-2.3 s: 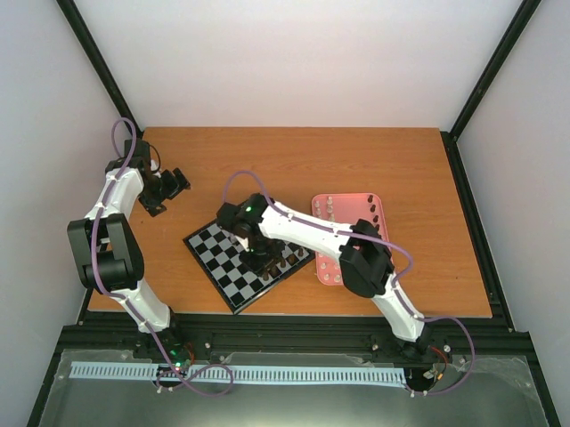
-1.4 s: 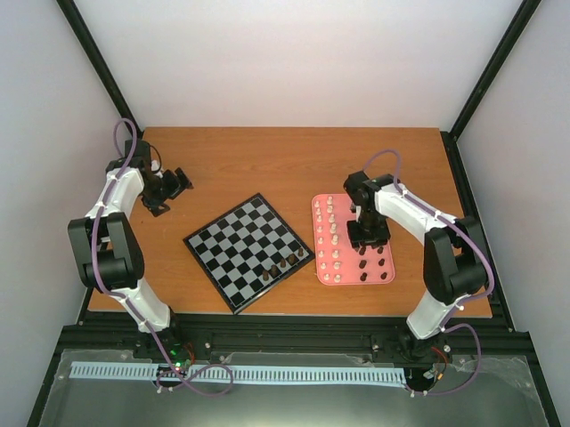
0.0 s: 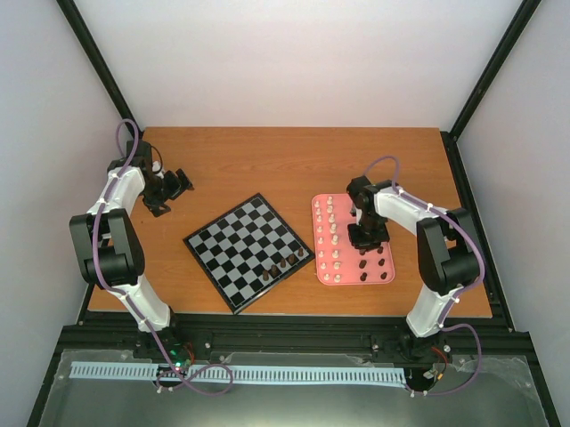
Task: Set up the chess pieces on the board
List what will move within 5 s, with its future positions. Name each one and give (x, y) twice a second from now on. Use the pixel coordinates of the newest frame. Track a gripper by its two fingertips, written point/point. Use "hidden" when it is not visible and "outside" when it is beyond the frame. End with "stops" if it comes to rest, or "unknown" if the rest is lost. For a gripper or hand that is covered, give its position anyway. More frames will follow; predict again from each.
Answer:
dark chess bishop: (362, 251) hidden hidden hidden (256, 284) stops
robot's right gripper: (362, 251)/(366, 251) (320, 218)/(323, 217) (253, 267)/(256, 265) (251, 283)/(254, 281) (256, 286)/(258, 284) (256, 284)/(259, 282) (254, 286)/(259, 281) (250, 282)/(258, 275) (285, 245)/(300, 236) (355, 262)/(372, 260) (354, 265)/(369, 263)

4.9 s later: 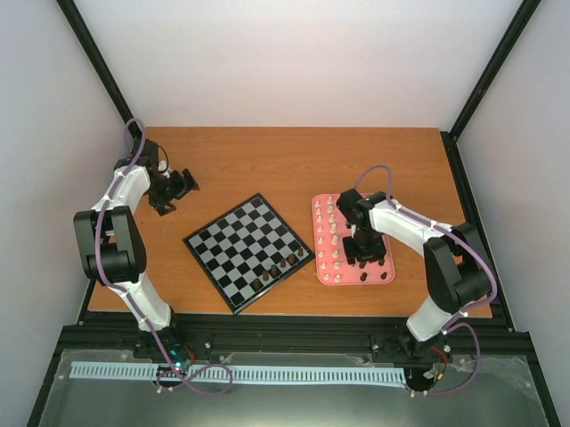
dark chess knight: (362, 264) (362, 264) (358, 249) hidden hidden (243, 290) stops
robot's right gripper: (353, 264)/(369, 262) (357, 264)/(367, 263) (362, 262)/(366, 261) (294, 224)/(298, 222) (244, 279)/(248, 276) (243, 293)/(246, 289) (241, 293)/(244, 290) (245, 295)/(249, 292) (246, 293)/(249, 289) (245, 294)/(249, 289) (240, 294)/(248, 284)

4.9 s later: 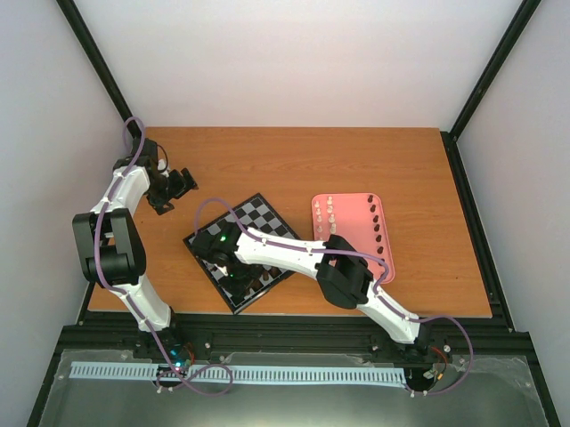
dark chess rook: hidden hidden (363, 277) (363, 277) (363, 277) (363, 277) hidden hidden hidden (236, 297) (237, 298)
robot's right gripper: (243, 295)/(250, 287) (231, 278)/(242, 265) (335, 240)/(353, 236) (353, 278)/(369, 276) (355, 274)/(370, 273) (359, 278)/(367, 278) (360, 258)/(363, 258) (258, 250)/(259, 249) (233, 292)/(235, 290) (230, 298)/(232, 296) (235, 302)/(236, 301)

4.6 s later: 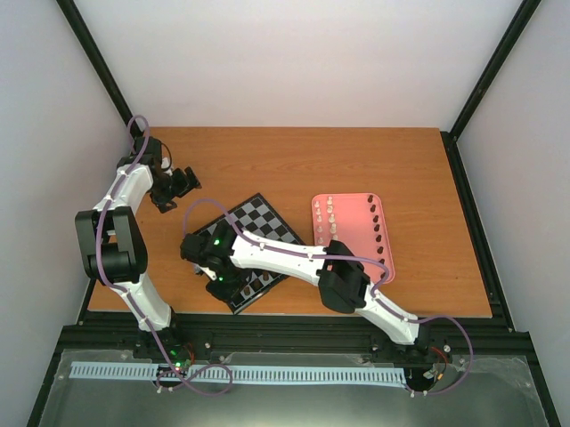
robot's right gripper: (231, 299)/(232, 297) (234, 302)/(236, 300) (235, 302)/(237, 301) (234, 304)/(239, 299) (230, 300)/(237, 290) (228, 286)/(238, 272) (308, 194)/(324, 188) (362, 191)/(375, 189) (369, 198)/(378, 197) (368, 199)/(373, 199) (365, 193)/(367, 193)

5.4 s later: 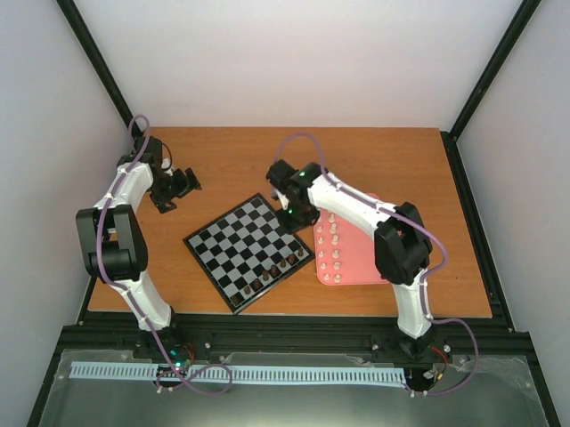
robot's right gripper: (293, 230)/(294, 229) (292, 247)/(294, 246) (290, 243)/(291, 242) (292, 243)/(294, 243) (289, 245)/(297, 241) (288, 220)/(304, 213) (359, 203)/(374, 202) (370, 210)/(381, 210) (373, 211)/(376, 211) (359, 200)/(361, 200) (276, 233)/(279, 232)

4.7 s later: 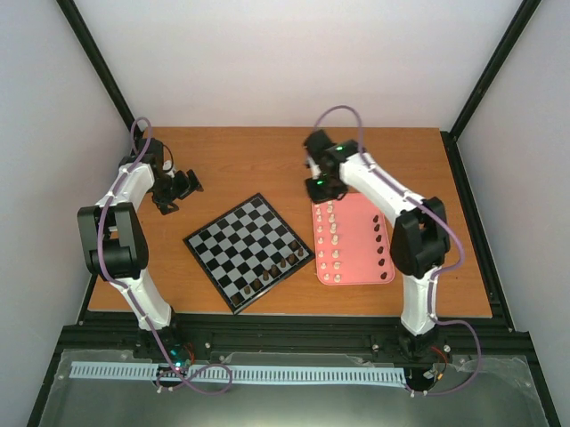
robot's right gripper: (318, 200)/(321, 200) (277, 243)/(280, 241) (284, 252)/(286, 251) (286, 255)/(288, 253) (284, 253)/(287, 251) (282, 253)/(288, 249) (288, 222)/(299, 216) (362, 214)/(374, 213) (372, 218)/(383, 216) (374, 221)/(379, 220) (374, 218)/(376, 217)

